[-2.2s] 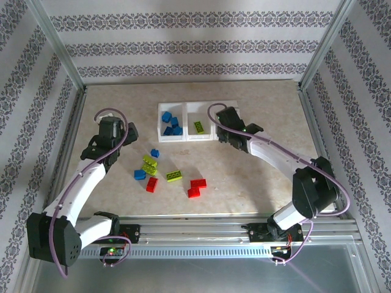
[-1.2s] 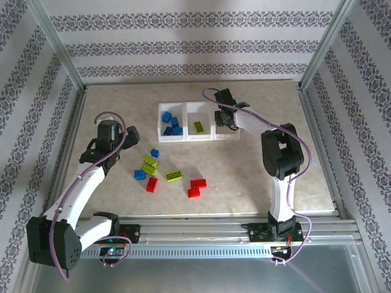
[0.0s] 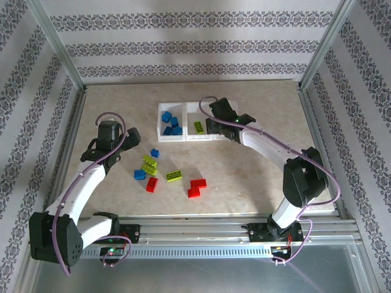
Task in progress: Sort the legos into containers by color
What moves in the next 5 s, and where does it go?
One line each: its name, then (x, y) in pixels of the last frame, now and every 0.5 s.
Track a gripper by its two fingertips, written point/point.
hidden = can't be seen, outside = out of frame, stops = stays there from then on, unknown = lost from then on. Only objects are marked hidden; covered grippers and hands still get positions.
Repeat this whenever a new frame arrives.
long red lego brick: (198, 183) (198, 183) (198, 183) (198, 183) (198, 183) (198, 183) (199, 183) (202, 183) (210, 177) hidden hidden
robot's right gripper: (212, 125)/(230, 123) (208, 144)/(230, 143) (196, 167)/(218, 166) (194, 177)/(216, 177) (191, 184)/(212, 183) (194, 186)/(211, 185) (197, 184)/(212, 184) (200, 183)/(213, 183) (206, 177)/(219, 177) (222, 148)/(235, 150) (222, 119)/(234, 120)

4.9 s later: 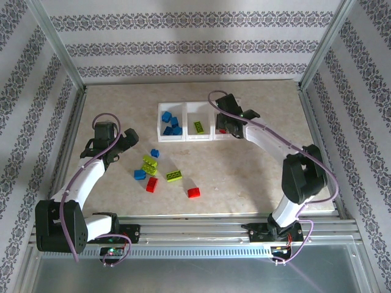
robot's right gripper: (223, 122)/(235, 123) (220, 112)/(232, 112) (219, 114)/(231, 114) (217, 114)/(233, 114) (218, 112)/(234, 112) (215, 123)/(232, 122) (205, 148)/(222, 145) (194, 184)/(209, 176) (197, 198)/(209, 187) (195, 193)/(205, 185) (195, 193)/(203, 186)

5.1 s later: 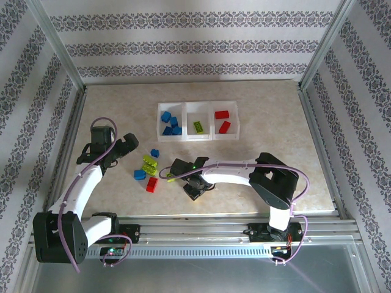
short red lego brick: hidden hidden (194, 183) hidden hidden hidden hidden hidden (224, 126) stops
robot's left gripper: (116, 152)/(134, 141) (116, 152)/(134, 141) (116, 152)/(133, 142) (116, 153)/(133, 142) (115, 152)/(133, 142) (114, 151)/(132, 140) (114, 156)/(133, 146) (125, 166)/(144, 159) (129, 171)/(147, 167) (132, 173)/(148, 170) (131, 177)/(146, 174)
robot's right gripper: (195, 193)/(203, 186) (189, 182)/(198, 175) (189, 181)/(198, 175) (193, 183)/(198, 180) (205, 158)/(210, 156) (218, 123)/(223, 123) (222, 119)/(228, 119) (220, 121)/(229, 122) (221, 117)/(234, 118) (222, 114)/(244, 117) (223, 114)/(245, 117)

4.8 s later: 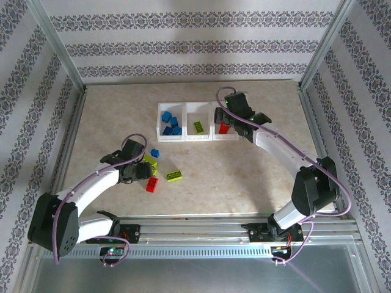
robot's left gripper: (132, 176)/(147, 173) (132, 178)/(146, 175) (133, 175)/(143, 173) (133, 172)/(141, 171) (142, 146)/(150, 144) (152, 124)/(160, 122) (164, 110)/(171, 109) (168, 113)/(176, 113) (168, 114)/(177, 114) (168, 114)/(178, 113) (153, 107)/(172, 104)
robot's right gripper: (221, 114)/(244, 116) (222, 114)/(245, 117) (220, 115)/(243, 117) (216, 120)/(238, 121) (208, 130)/(230, 129) (211, 130)/(234, 131) (212, 129)/(235, 130) (213, 127)/(236, 128) (213, 128)/(236, 129) (213, 130)/(236, 130) (197, 145)/(219, 140)

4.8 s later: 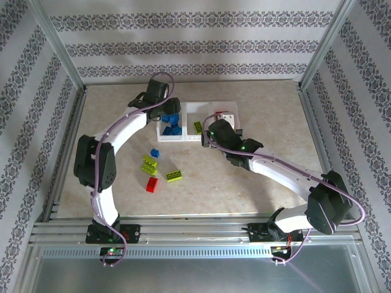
lime green lego brick: (174, 176) (174, 176) (174, 176) (174, 176) (174, 176) hidden hidden hidden hidden (194, 122) (191, 123)
robot's left gripper: (163, 108)/(176, 106) (138, 119)/(160, 114) (117, 133)/(138, 124) (115, 140)/(135, 130) (114, 142)/(133, 132) (113, 144)/(132, 133) stops
robot's right gripper: (207, 134)/(230, 133) (185, 165)/(204, 155) (179, 177)/(193, 165) (175, 180)/(187, 167) (173, 177)/(181, 168) (176, 173)/(180, 169) (185, 134)/(190, 132) (192, 117)/(197, 116) (193, 120)/(198, 119) (191, 121)/(200, 120) (192, 118)/(201, 117)

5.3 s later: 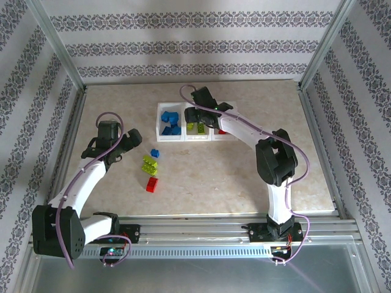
small blue lego brick: (155, 153) (155, 153) (155, 153) (155, 153) (155, 153) hidden hidden hidden hidden (165, 124) (165, 124)
robot's left gripper: (119, 146)/(136, 136) (133, 149)/(151, 145) (148, 150)/(163, 151) (149, 153)/(162, 155) (152, 153)/(158, 154) (152, 145)/(158, 145) (159, 124)/(165, 124) (163, 122)/(172, 123) (161, 118)/(172, 119) (140, 138)/(162, 139) (136, 158)/(157, 158)
robot's right gripper: (190, 115)/(202, 114) (191, 120)/(212, 117) (195, 120)/(217, 118) (197, 119)/(219, 117) (198, 119)/(219, 117) (204, 121)/(226, 120) (215, 119)/(239, 119) (222, 118)/(246, 119) (222, 119)/(246, 120) stops

